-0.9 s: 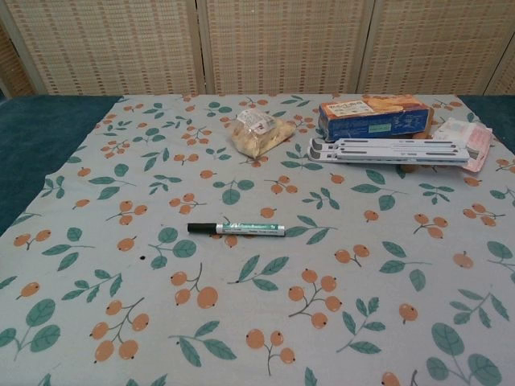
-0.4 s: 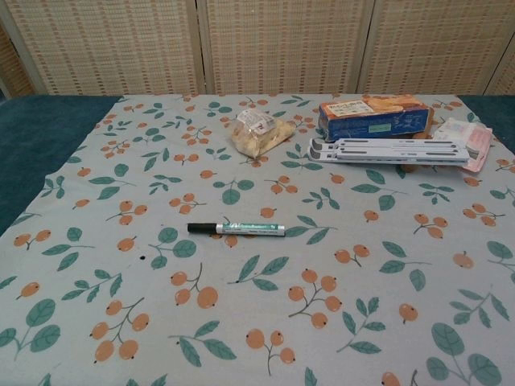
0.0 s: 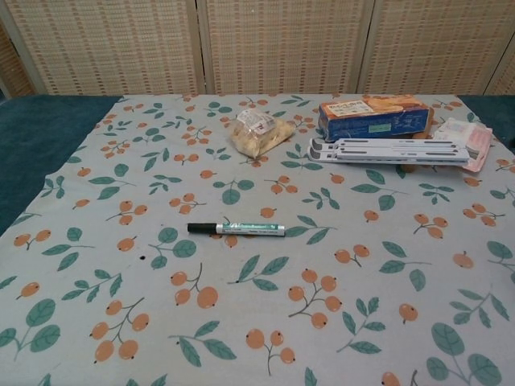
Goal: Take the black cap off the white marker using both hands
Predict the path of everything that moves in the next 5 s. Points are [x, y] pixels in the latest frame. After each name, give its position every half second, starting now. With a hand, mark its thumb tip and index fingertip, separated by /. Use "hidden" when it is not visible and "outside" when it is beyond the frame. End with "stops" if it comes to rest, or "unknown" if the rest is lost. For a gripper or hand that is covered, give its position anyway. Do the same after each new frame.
white and green marker: [248, 230] [248, 230] [248, 230] [248, 230] [249, 232] [251, 224] [257, 205] [255, 208] [246, 216] [234, 216] [228, 216]
black marker cap: [202, 228] [202, 228] [202, 228] [202, 228] [205, 228] [204, 221] [203, 203] [201, 204] [193, 209] [181, 209] [175, 210]
left hand: outside outside outside outside outside outside [8, 206]/[50, 164] [130, 216]/[151, 187] [171, 215]/[186, 186] [181, 213]/[194, 191] [185, 212]/[190, 200]
right hand: outside [327, 242]/[310, 207] [265, 241]/[256, 220] [262, 239]/[258, 225] [264, 241]/[261, 228] [266, 232]/[263, 220] [273, 214]/[270, 200] [271, 217]/[269, 203] [263, 225]/[261, 212] [251, 227]/[249, 214] [246, 227]/[244, 213]

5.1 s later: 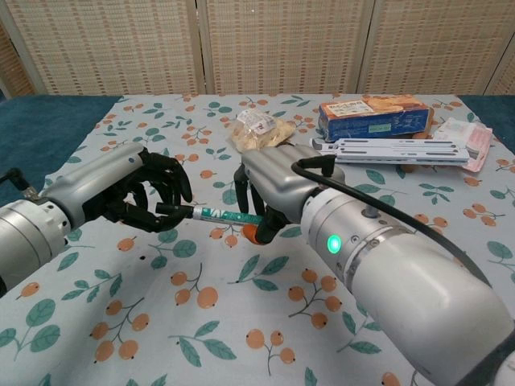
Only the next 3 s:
white and green marker: [228, 216] [226, 213] [222, 204] [246, 204] [269, 232] [274, 239] [274, 239]
black marker cap: [175, 210] [173, 207] [165, 187] [148, 167] [156, 215] [174, 243] [177, 247]
left hand: [185, 211]/[189, 201] [183, 206]/[187, 199] [176, 183]/[172, 180] [159, 161]/[155, 158] [158, 211]/[168, 199] [143, 205]/[164, 158] outside
right hand: [245, 227]/[244, 213] [245, 224]/[244, 211] [243, 216]/[243, 202] [267, 214]/[266, 201] [288, 237]/[267, 192] [325, 233]/[291, 163] outside

